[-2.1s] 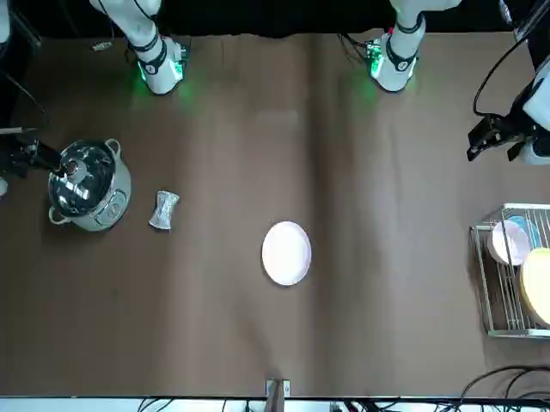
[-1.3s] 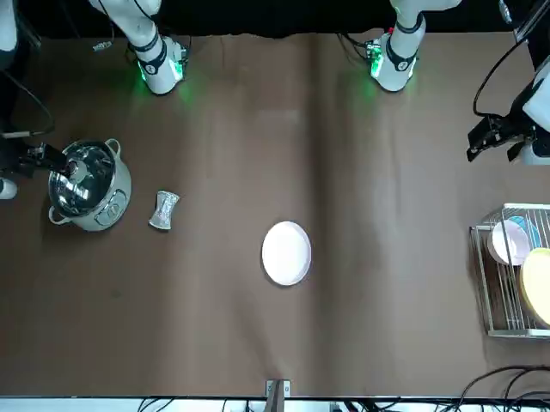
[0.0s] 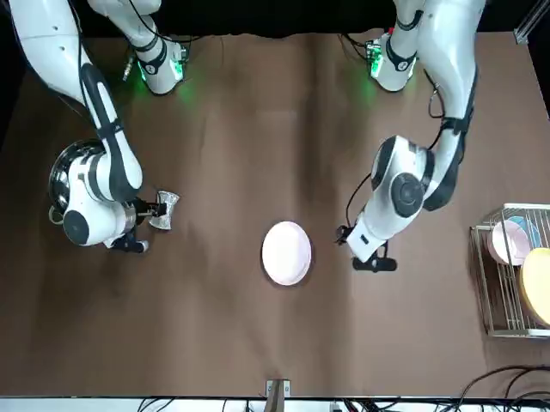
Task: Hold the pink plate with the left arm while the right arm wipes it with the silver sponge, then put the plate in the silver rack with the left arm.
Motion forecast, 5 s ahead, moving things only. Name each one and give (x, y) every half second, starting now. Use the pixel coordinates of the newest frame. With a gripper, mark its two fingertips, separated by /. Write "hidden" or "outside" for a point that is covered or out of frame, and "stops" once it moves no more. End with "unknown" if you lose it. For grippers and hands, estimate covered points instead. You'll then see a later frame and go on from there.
silver sponge: (164, 210) (164, 210) (164, 209) (163, 202) (168, 205) (174, 209) (184, 206) (210, 209) (245, 230) (261, 245) (274, 240)
left gripper: (167, 206)/(164, 213) (168, 205)/(166, 213) (168, 205)/(166, 212) (167, 200)/(164, 207) (171, 203)/(168, 209) (176, 205)/(173, 212) (186, 203)/(184, 209) (212, 205)/(210, 212) (246, 227)/(242, 233) (263, 241)/(259, 246) (276, 236)/(272, 242)
right gripper: (337, 232)/(338, 243) (316, 242)/(318, 252) (306, 245)/(307, 255) (304, 245)/(306, 253) (303, 243)/(305, 251) (301, 241)/(303, 248) stops

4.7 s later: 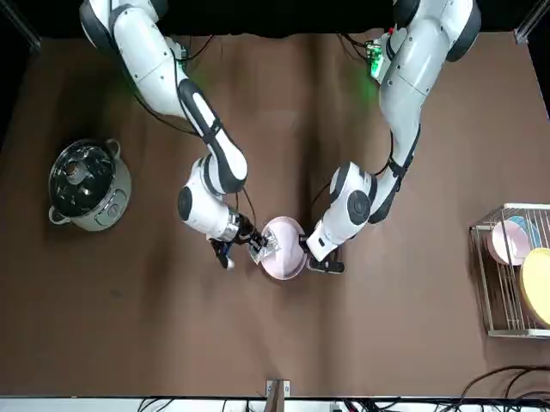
silver sponge: (265, 246) (278, 237) (272, 259) (272, 258) (274, 253) (276, 249) (278, 246) (278, 246) (278, 246) (270, 241) (258, 232)
left gripper: (266, 243)/(262, 248) (281, 233)/(277, 238) (276, 256)/(271, 260) (275, 254)/(270, 258) (277, 250)/(272, 254) (279, 245)/(274, 249) (281, 242)/(276, 246) (281, 242)/(276, 246) (282, 243)/(277, 246) (275, 238)/(270, 242) (263, 230)/(258, 235)

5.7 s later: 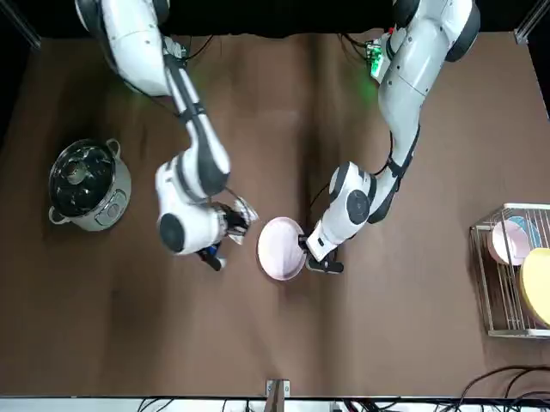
pink plate: (282, 248) (290, 259) (330, 252) (395, 243) (460, 243) (520, 247) (546, 258) (548, 268) (548, 277) (547, 285) (546, 286)
silver sponge: (242, 220) (180, 210) (159, 203) stops
left gripper: (247, 219)/(243, 226) (182, 209)/(179, 215) (161, 202)/(158, 209) (163, 200)/(161, 208) (142, 192)/(140, 199) (99, 175)/(96, 182) (79, 161)/(77, 169) (69, 160)/(66, 167) (66, 157)/(63, 163) (68, 151)/(64, 157) (66, 150)/(63, 156)
right gripper: (298, 239)/(300, 246) (310, 248)/(312, 255) (354, 244)/(355, 251) (422, 236)/(423, 242) outside outside outside outside outside outside outside

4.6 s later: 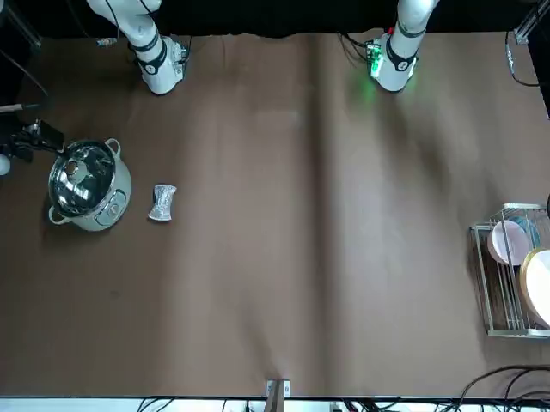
right gripper: outside outside outside outside outside (541, 244)/(546, 251) (499, 227)/(503, 236) (474, 203)/(477, 211) (463, 174)/(466, 182) (453, 146)/(455, 154) (457, 149)/(459, 157)

